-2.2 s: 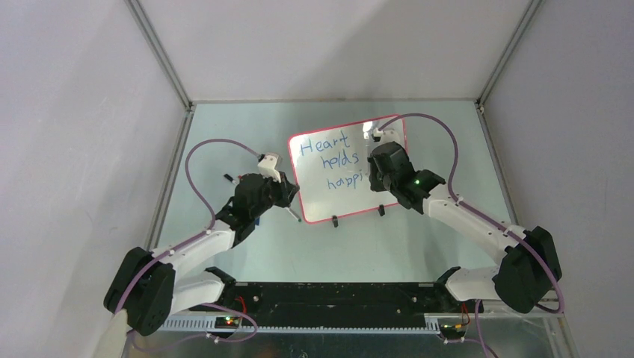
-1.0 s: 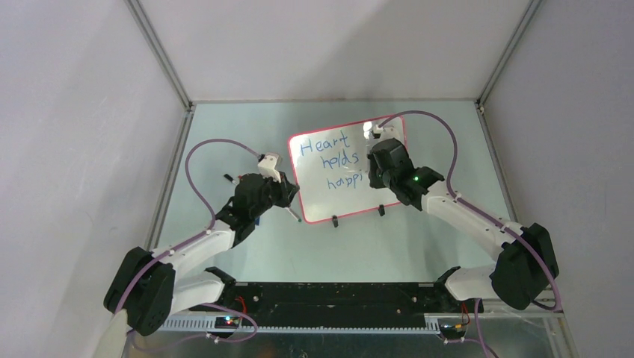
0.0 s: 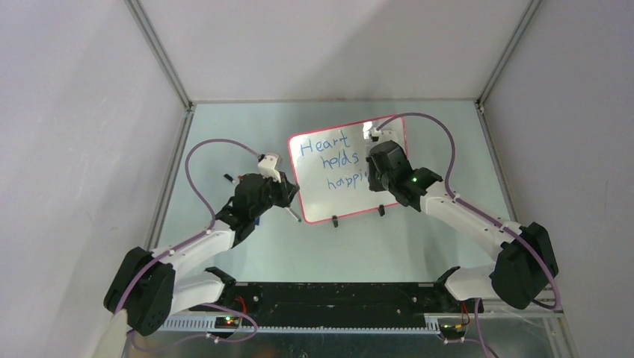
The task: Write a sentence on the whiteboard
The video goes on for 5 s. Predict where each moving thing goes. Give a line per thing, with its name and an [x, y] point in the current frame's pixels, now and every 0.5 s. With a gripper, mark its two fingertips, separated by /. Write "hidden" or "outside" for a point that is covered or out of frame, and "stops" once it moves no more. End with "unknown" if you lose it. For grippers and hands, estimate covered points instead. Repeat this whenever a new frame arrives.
blue whiteboard marker: [377, 177] [376, 179] [376, 177] [377, 174] [378, 172] [380, 171] [381, 173] [382, 175] [383, 178] [391, 175] [393, 175]
robot's right gripper: [371, 178]/[373, 178] [371, 180]/[372, 180] [372, 179]/[373, 178] [372, 175]/[373, 175] [372, 174]/[374, 174] [375, 173]/[376, 172] [376, 173]/[377, 173] [377, 177]/[378, 177] [379, 180]/[380, 180] [383, 175]/[384, 174] [386, 172]/[387, 172]

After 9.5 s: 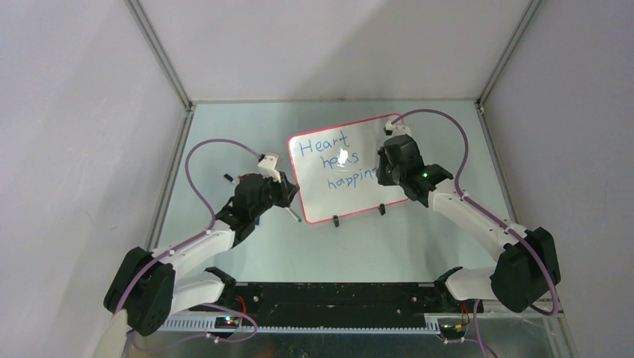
blue whiteboard marker: [385, 172] [386, 174] [388, 175] [393, 174] [396, 180] stops

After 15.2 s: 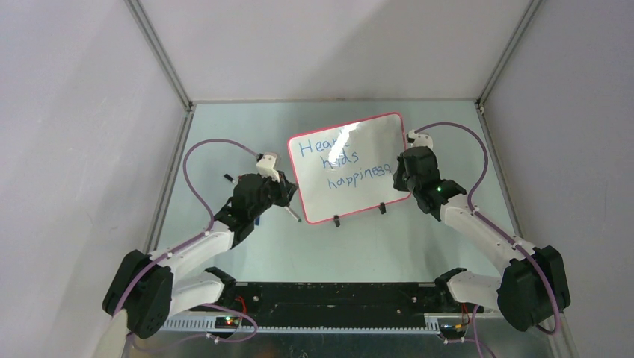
blue whiteboard marker: [401, 177] [399, 178] [403, 180] [399, 184] [389, 191] [386, 194] [386, 195] [385, 197] [347, 214] [326, 213] [332, 210]
blue marker cap: [258, 219] [258, 219] [258, 219] [258, 219] [258, 219] [258, 219] [258, 219] [259, 218] [266, 205] [272, 194] [286, 197]
robot's left gripper: [294, 184]/[297, 185] [294, 184]/[297, 185] [291, 183]/[296, 184] [251, 186]/[275, 181] [233, 196]/[258, 187] [245, 212]/[264, 210] [249, 219]/[263, 217] [259, 214]/[259, 214] [263, 196]/[263, 196] [269, 193]/[269, 193] [285, 193]/[285, 193]
robot's right gripper: [397, 176]/[398, 176] [393, 177]/[395, 177] [397, 174]/[399, 174] [389, 179]/[391, 179] [379, 186]/[380, 186] [379, 186]/[380, 186] [379, 187]/[380, 187] [378, 189]/[379, 188] [343, 211]/[343, 210] [317, 216]/[318, 215] [322, 204]/[323, 203]

